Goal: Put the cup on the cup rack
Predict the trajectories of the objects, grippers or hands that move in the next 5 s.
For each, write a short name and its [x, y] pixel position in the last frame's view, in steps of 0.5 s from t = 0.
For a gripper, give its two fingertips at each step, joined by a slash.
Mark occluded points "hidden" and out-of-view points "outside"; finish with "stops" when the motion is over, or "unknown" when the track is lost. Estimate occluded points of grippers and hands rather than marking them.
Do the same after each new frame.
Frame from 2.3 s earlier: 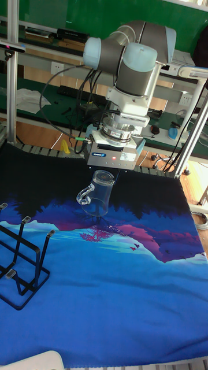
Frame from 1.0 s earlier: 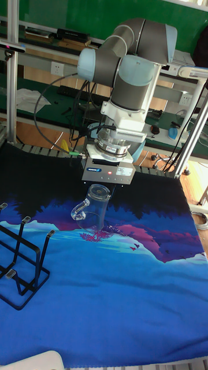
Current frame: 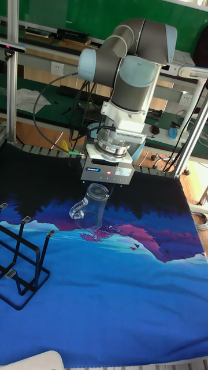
clear glass mug: [91, 208] [92, 209] [91, 210] [91, 208] [91, 202] [92, 196] [93, 193] [93, 192] [94, 191] stops
two-finger robot gripper: [86, 194]/[108, 199] [87, 196]/[109, 201] [86, 197]/[109, 201] [86, 195]/[109, 199] [86, 187]/[110, 192] [87, 180]/[112, 185] [87, 177]/[113, 182] [88, 175]/[114, 181] [88, 174]/[114, 180] stops

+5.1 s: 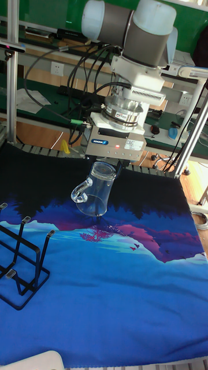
clear glass mug: [95, 190] [81, 193] [69, 197] [58, 200] [51, 202] [43, 203] [34, 204] [28, 209] [24, 219] [21, 220] [19, 219]
black metal cup rack: [20, 260] [20, 260] [20, 260] [20, 260] [20, 260] [20, 260] [20, 260] [18, 264] [16, 269] stops
two-finger robot gripper: [89, 174]/[115, 179] [76, 177]/[102, 182] [63, 180]/[91, 185] [52, 183]/[81, 188] [44, 185]/[73, 190] [36, 185]/[66, 191] [28, 186]/[58, 192] [22, 192]/[52, 197] [18, 201]/[47, 206] [15, 202]/[44, 207] [13, 202]/[41, 207]

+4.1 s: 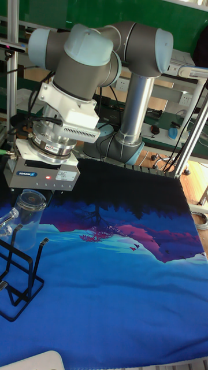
clear glass mug: [23, 220] [21, 220] [19, 219] [19, 220] [19, 221] [15, 222] [12, 223] [10, 226] [7, 225] [4, 225] [6, 226]
black metal cup rack: [15, 271] [15, 271] [15, 271] [15, 271] [14, 271] [11, 272] [9, 274] [7, 278] stops
two-finger robot gripper: [17, 203]/[46, 208] [15, 202]/[43, 207] [12, 201]/[41, 207] [12, 203]/[41, 207] [12, 204]/[40, 208] [7, 205]/[35, 209] [4, 206]/[32, 210] [3, 209]/[31, 214] [1, 208]/[27, 214] [0, 208]/[25, 214] [1, 209]/[27, 214]

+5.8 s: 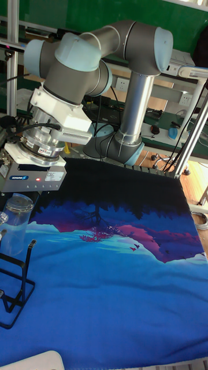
clear glass mug: [13, 225] [15, 224] [16, 222] [11, 228] [6, 235] [1, 241] [3, 243] [5, 244] [6, 245] stops
black metal cup rack: [7, 277] [8, 275] [9, 272] stops
two-finger robot gripper: [6, 207]/[33, 211] [7, 206]/[34, 209] [8, 205]/[35, 208] [5, 213]/[29, 215] [3, 220]/[22, 221] [0, 228]/[16, 228] [0, 228]/[18, 227] [0, 228]/[20, 227] [0, 229]/[23, 227] [17, 212]/[46, 209] [35, 195]/[68, 192]

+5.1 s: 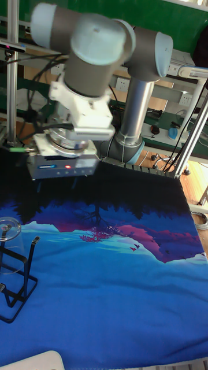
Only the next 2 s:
two-finger robot gripper: [38, 192]/[73, 189] [59, 219]/[84, 220] [67, 231]/[85, 234] [67, 234]/[78, 236] [66, 236]/[72, 237]

